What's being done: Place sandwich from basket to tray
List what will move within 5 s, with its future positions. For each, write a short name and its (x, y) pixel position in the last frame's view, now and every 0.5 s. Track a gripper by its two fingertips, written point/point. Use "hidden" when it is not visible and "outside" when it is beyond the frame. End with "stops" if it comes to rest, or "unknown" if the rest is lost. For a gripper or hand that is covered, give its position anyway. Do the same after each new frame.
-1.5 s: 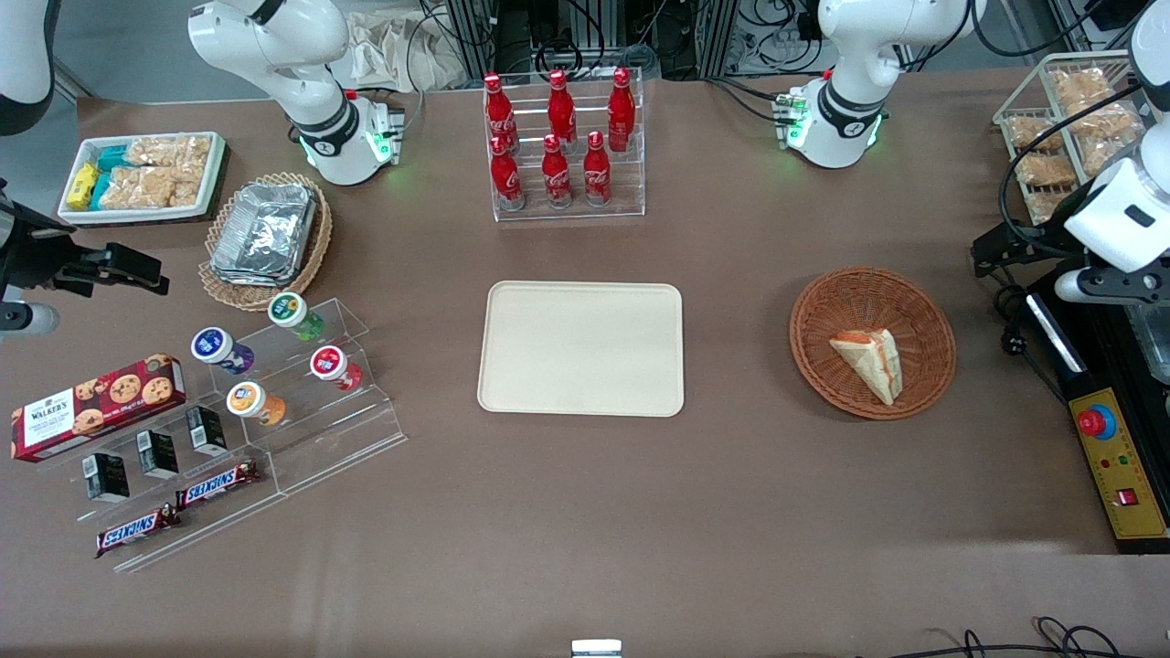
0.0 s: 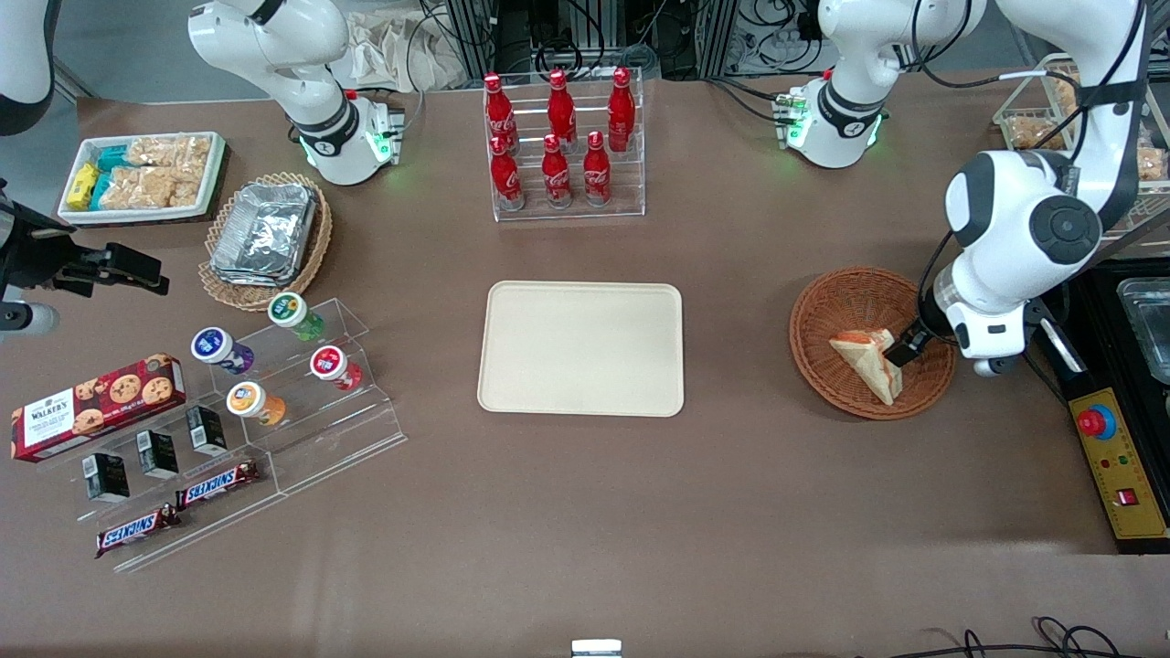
triangular sandwich: (872, 360) (872, 360) (872, 360) (881, 353) (917, 328) (820, 322) (753, 342) (685, 361) (649, 371) stops
gripper: (892, 357)/(920, 317) (875, 371)/(899, 332) (867, 365)/(885, 336) (876, 353)/(887, 340) (924, 320)/(938, 312) (812, 304)/(828, 298) (677, 341)/(692, 338) (645, 360)/(658, 358) (645, 359)/(658, 357) (629, 365)/(674, 353) (700, 348)/(755, 323)

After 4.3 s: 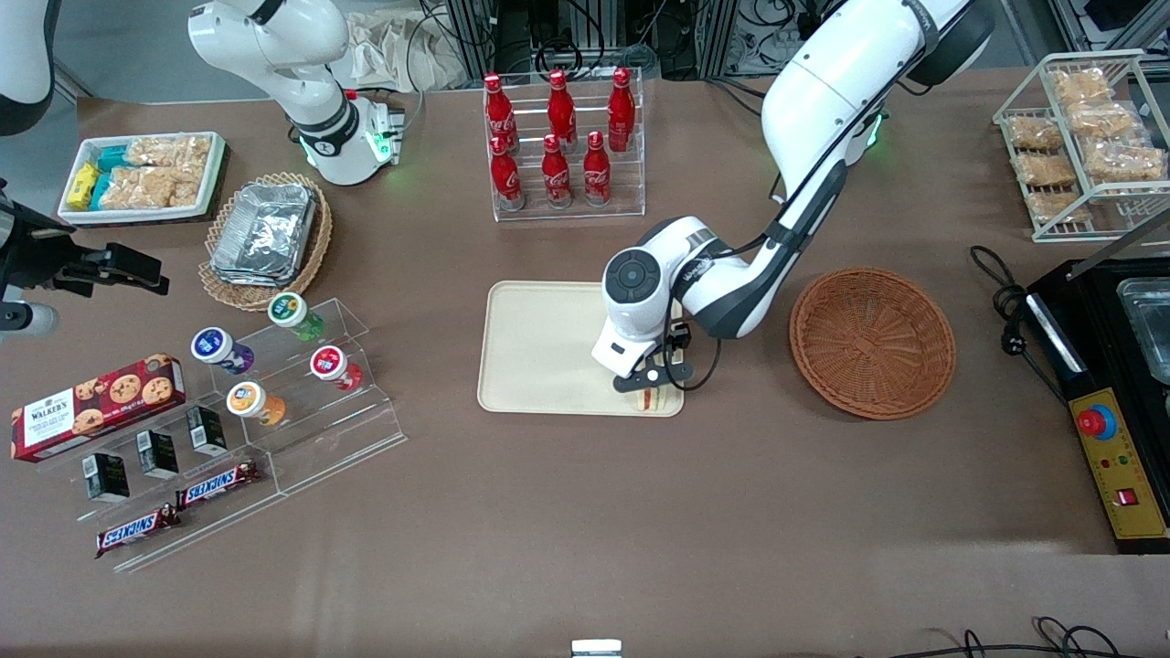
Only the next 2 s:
gripper: (637, 361)/(668, 354) (654, 359)/(705, 340) (800, 319)/(860, 293) (994, 277)/(1062, 259) (1048, 258)/(1128, 251)

